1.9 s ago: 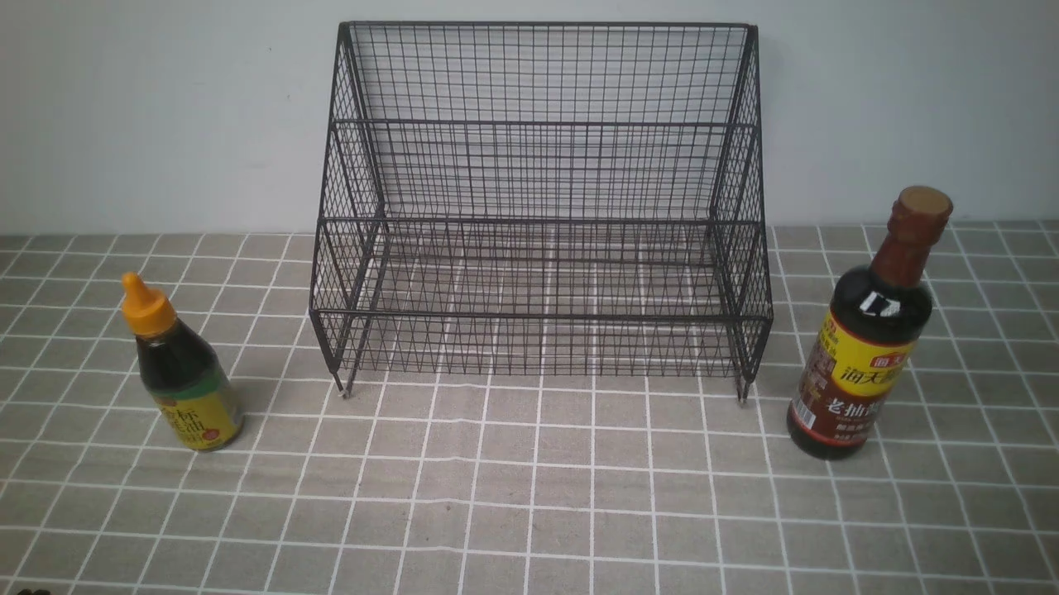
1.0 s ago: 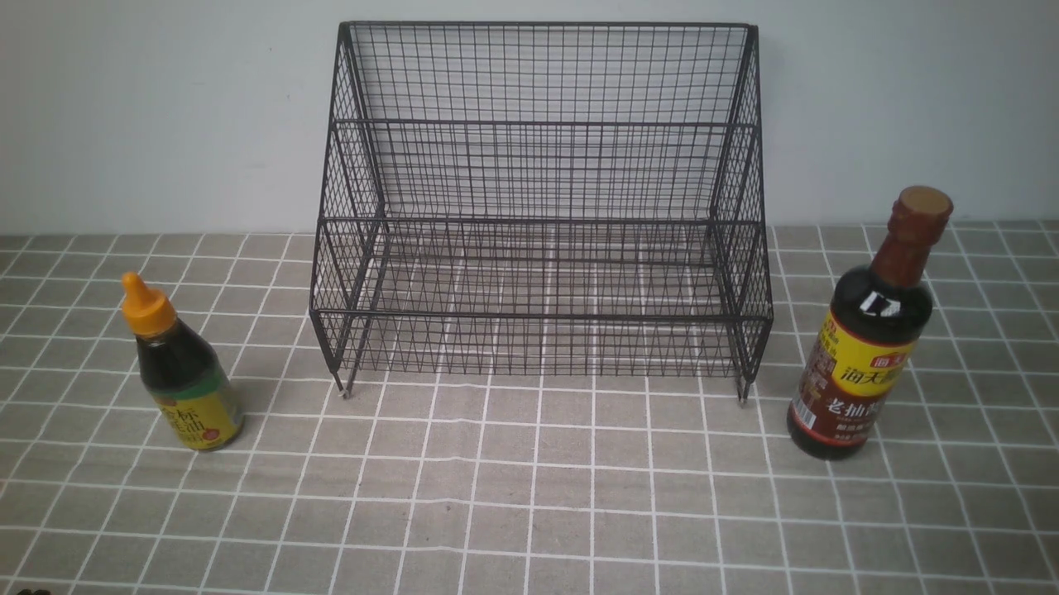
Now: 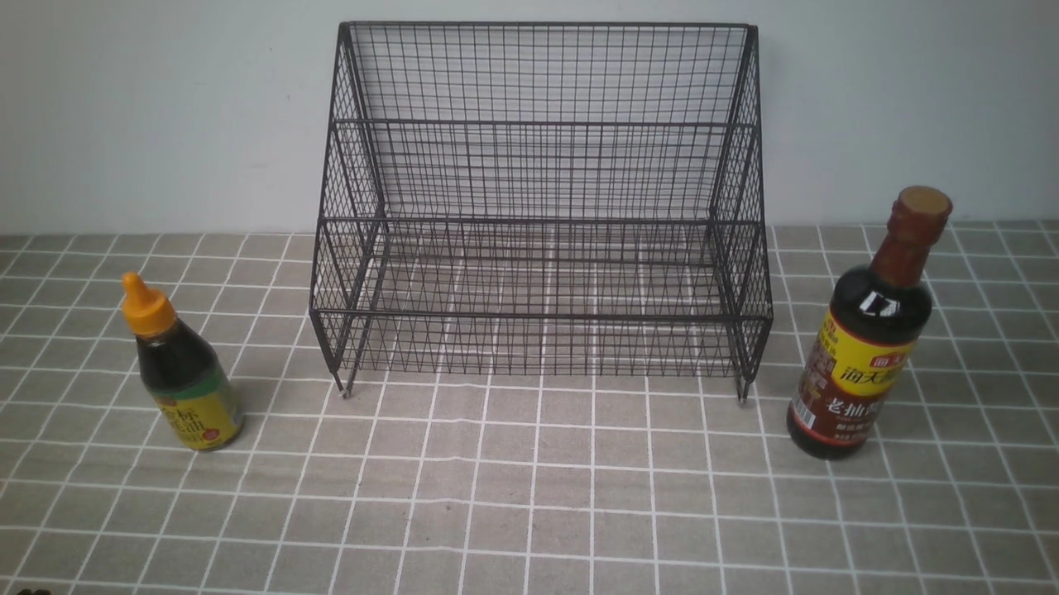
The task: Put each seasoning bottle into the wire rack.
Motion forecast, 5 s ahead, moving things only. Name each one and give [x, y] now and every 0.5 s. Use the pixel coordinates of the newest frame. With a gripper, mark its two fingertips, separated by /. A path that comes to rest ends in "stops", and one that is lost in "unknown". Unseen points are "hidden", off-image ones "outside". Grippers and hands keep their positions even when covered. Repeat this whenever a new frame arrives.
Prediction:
tall dark soy sauce bottle: [865, 336] [865, 336] [865, 336] [864, 337] [906, 305] [901, 142] [777, 65] [712, 105] [681, 168] [672, 182] [668, 185]
robot's right gripper: outside outside [878, 160]/[949, 153] [841, 214]/[915, 207] [883, 214]/[922, 207] outside outside outside [648, 45]/[678, 37] [639, 23]/[685, 9] outside

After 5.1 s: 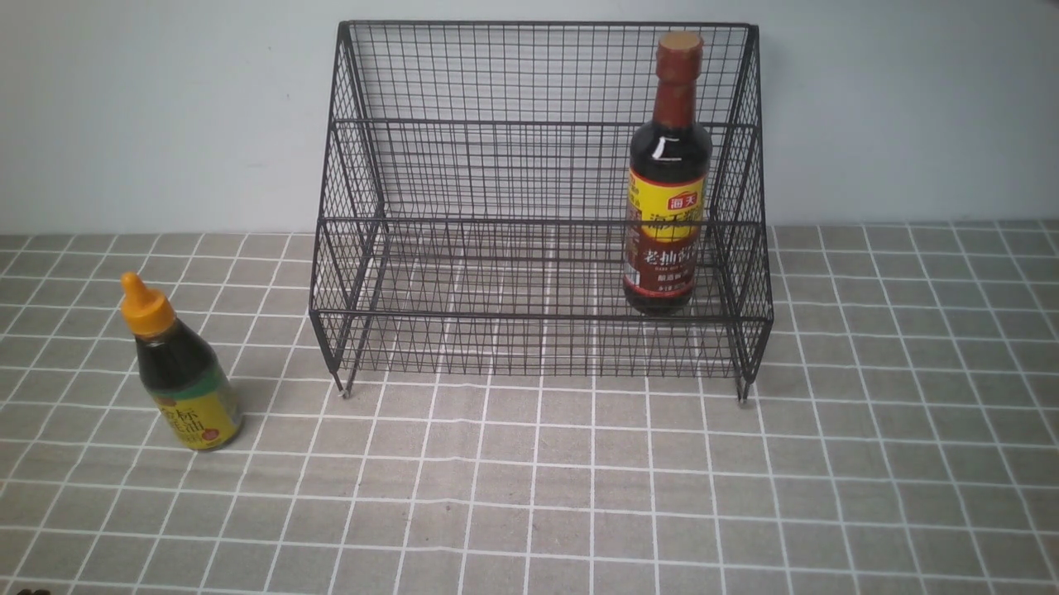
robot's right gripper: outside [982, 109]/[983, 109] outside outside outside outside outside stops

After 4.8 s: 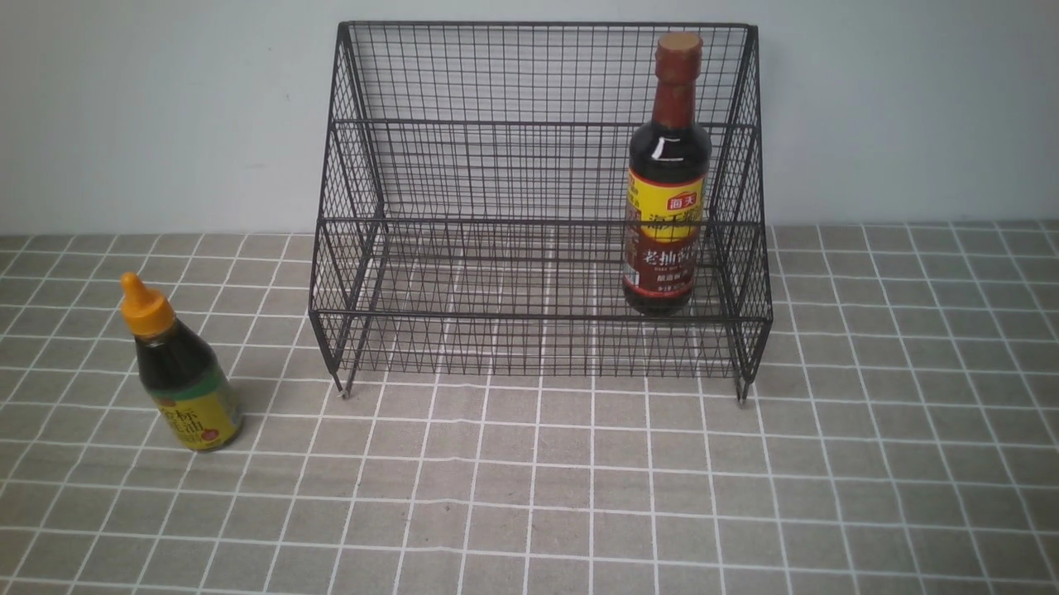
small sauce bottle with orange cap: [182, 370] [182, 370] [182, 370] [180, 360] [171, 312] [215, 262] [338, 212] [396, 218] [410, 262] [407, 279] [414, 278]
robot's left gripper: outside outside [53, 259]/[102, 256] [117, 268]/[192, 257] [160, 290]/[196, 286] [137, 122]/[180, 125] [352, 77]/[387, 82] [418, 151]/[447, 160] [429, 206]/[459, 217] [319, 152]/[374, 165] [86, 213]/[88, 213]

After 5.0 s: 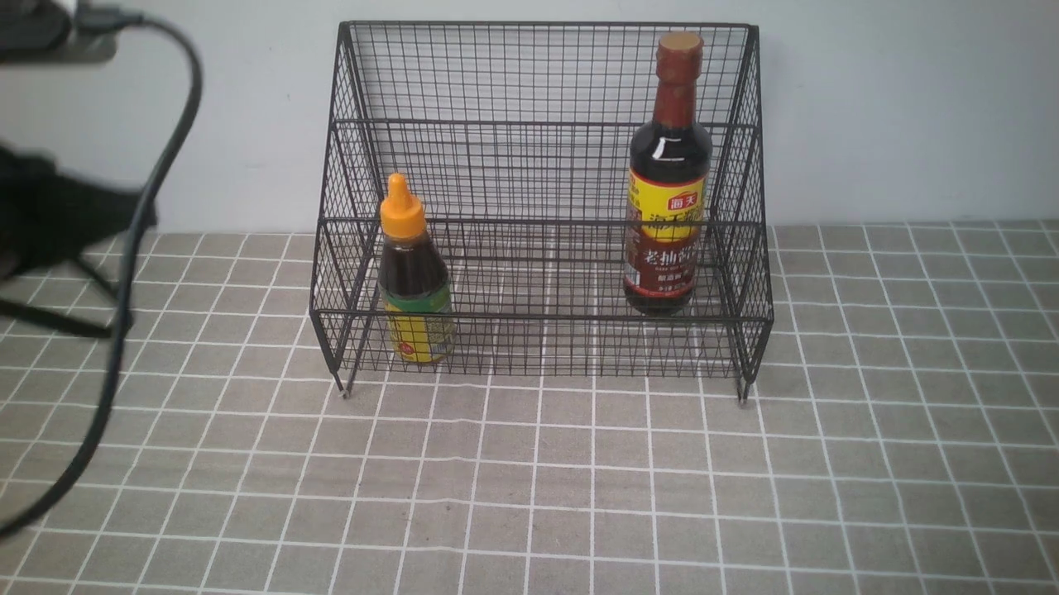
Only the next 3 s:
robot's left gripper: [86, 213]/[88, 213] [67, 361]/[70, 361] outside outside outside outside outside

